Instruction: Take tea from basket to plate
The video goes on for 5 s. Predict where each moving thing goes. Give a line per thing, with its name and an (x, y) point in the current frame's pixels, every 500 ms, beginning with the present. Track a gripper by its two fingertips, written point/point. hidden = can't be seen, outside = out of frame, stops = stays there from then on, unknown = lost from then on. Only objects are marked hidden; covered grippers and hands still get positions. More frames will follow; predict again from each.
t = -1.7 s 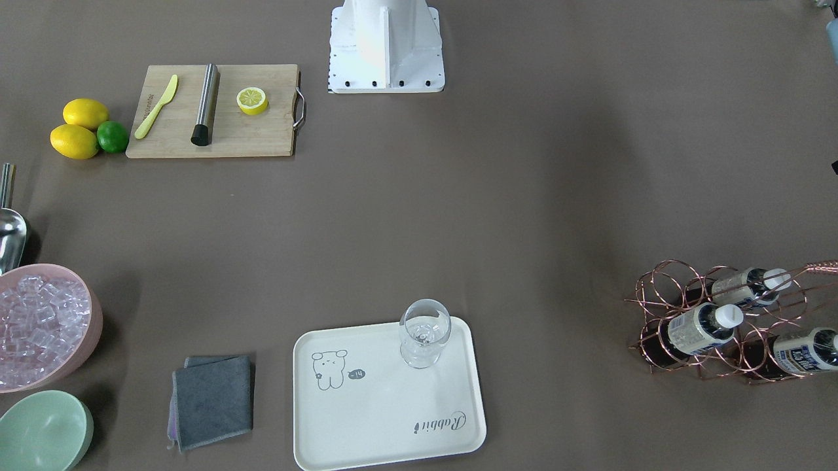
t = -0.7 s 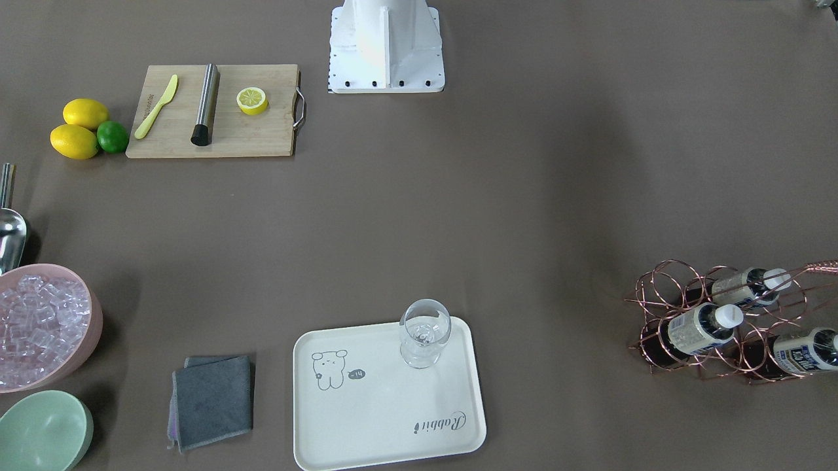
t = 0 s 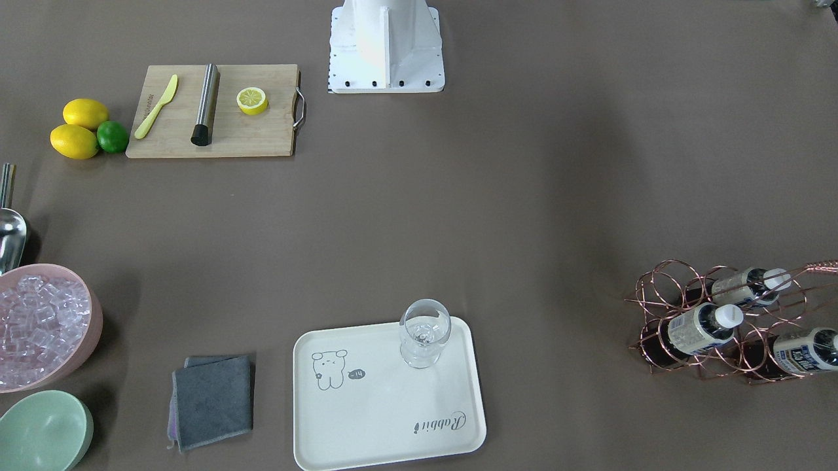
copper wire basket: (728, 321) (728, 321) (728, 321) (728, 321) (728, 321) (728, 321) (728, 321) (728, 321) (728, 322) (723, 311) (699, 253)
tea bottle with white cap: (691, 332) (691, 332) (691, 332) (691, 332) (691, 332) (691, 332) (691, 332) (691, 333) (691, 333) (685, 322) (652, 267)
tea bottle with white cap: (737, 290) (737, 290) (737, 290) (737, 290) (737, 290) (737, 290) (737, 290) (737, 291) (737, 292) (732, 282) (709, 225)
tea bottle with white cap: (796, 353) (796, 353) (796, 353) (796, 353) (796, 353) (796, 353) (796, 353) (796, 354) (796, 355) (792, 345) (769, 290)

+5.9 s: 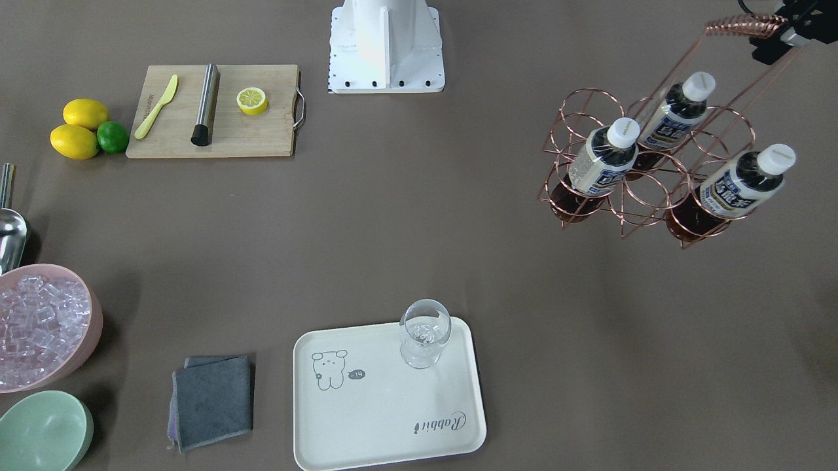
copper wire basket: (656, 152) (575, 158) (494, 164) (435, 172) (417, 177) (395, 165) (379, 157) (376, 154) stops
tea bottle with white cap: (594, 170) (520, 179) (445, 189) (392, 201) (379, 212) (356, 199) (340, 189) (336, 185) (332, 180) stops
tea bottle with white cap: (668, 126) (585, 133) (502, 141) (440, 151) (418, 156) (394, 145) (379, 136) (376, 133) stops
tea bottle with white cap: (729, 194) (643, 195) (557, 196) (497, 195) (483, 190) (456, 177) (438, 168) (433, 167) (428, 165) stops
robot's left gripper: (766, 50)/(770, 63) (628, 64)/(629, 76) (515, 100)/(515, 111) (467, 102)/(470, 114) (428, 94)/(432, 106) (395, 78)/(399, 90) (380, 74)/(383, 85) (375, 75)/(378, 87) (375, 79)/(377, 90) stops

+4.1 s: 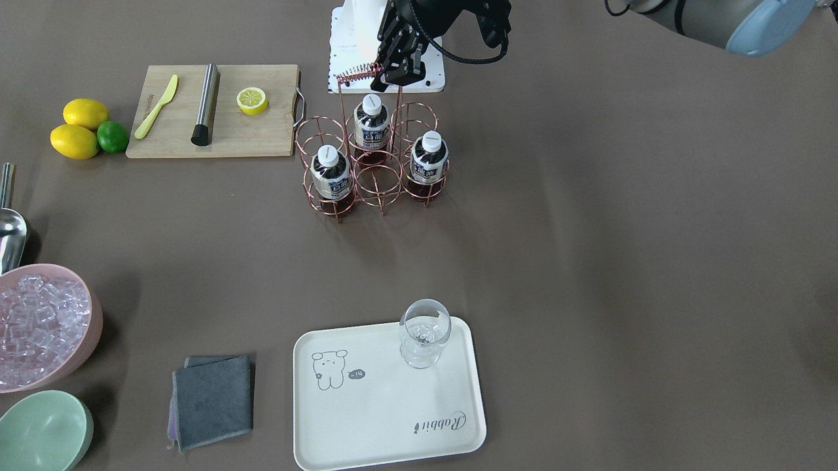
robot's right gripper: outside outside outside outside outside outside (157, 162)/(102, 173) (280, 155)/(228, 151) (357, 176)/(305, 162) (366, 182)/(315, 166) (360, 177)/(311, 162)

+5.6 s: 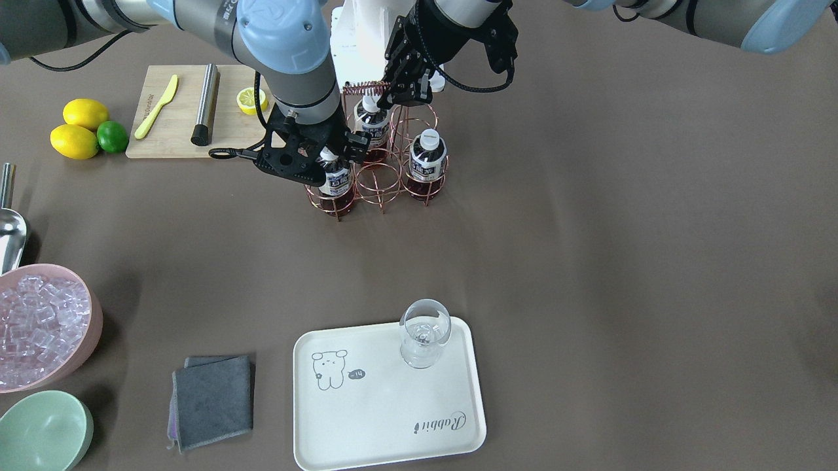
copper wire basket: (372, 150) (372, 150) (372, 150) (372, 150) (373, 150) (377, 150) (380, 149) (429, 167) (509, 196) (583, 226) (656, 256)
tea bottle with white cap: (333, 177) (327, 167) (322, 158) (329, 180) (335, 233) (332, 295) (330, 356) (331, 381) stops
tea bottle with white cap: (372, 128) (372, 128) (372, 128) (372, 128) (374, 128) (379, 128) (383, 127) (432, 144) (512, 172) (587, 199) (662, 227)
tea bottle with white cap: (426, 164) (426, 164) (426, 164) (426, 164) (429, 164) (436, 166) (442, 167) (494, 186) (575, 218) (654, 247) (732, 275)
robot's left gripper: (382, 96)/(383, 107) (381, 96)/(383, 108) (381, 96)/(383, 108) (381, 97)/(383, 108) (381, 96)/(383, 108) (380, 83)/(381, 95) (388, 68)/(390, 81) (460, 78)/(463, 91) (569, 114)/(572, 127) (660, 161)/(664, 175) (768, 201)/(775, 216)
robot's right gripper: (352, 164)/(313, 154) (333, 151)/(314, 146) (325, 117)/(305, 113) (325, 135)/(302, 132) (340, 218)/(314, 215) (332, 316)/(307, 315) (321, 351)/(297, 350) (322, 372)/(298, 371) (336, 367)/(312, 366) (357, 363)/(298, 364) (351, 316)/(279, 321)

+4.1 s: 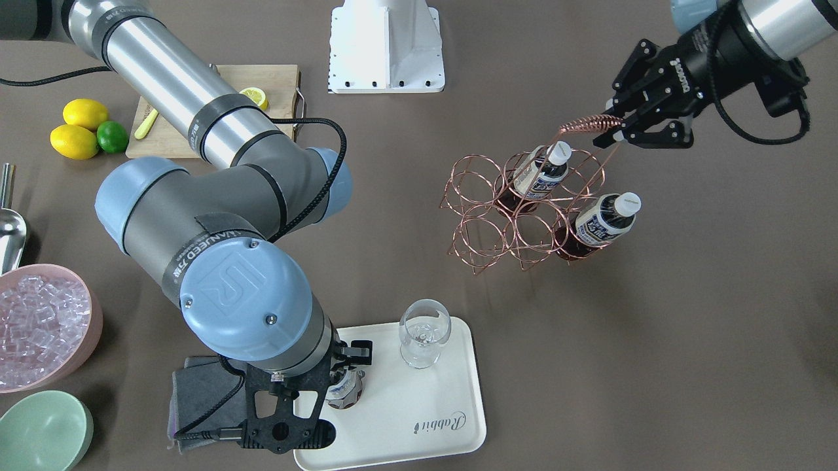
copper wire basket: (530, 204) (603, 234) (675, 264) (708, 295) (734, 327) (742, 343) (743, 354) stops
tea bottle with white cap: (533, 179) (607, 207) (682, 234) (717, 265) (748, 297) (756, 313) (757, 324) (755, 328) (752, 328) stops
tea bottle with white cap: (597, 226) (675, 255) (753, 283) (785, 315) (809, 348) (815, 367) (814, 381) stops
robot's left gripper: (593, 129)/(596, 142) (681, 171)/(686, 185) (795, 208)/(803, 224) outside outside outside outside outside outside outside outside
robot's right gripper: (337, 366)/(313, 366) (365, 359)/(299, 361) (311, 291)/(239, 298) (119, 191)/(48, 203) outside outside outside outside stops

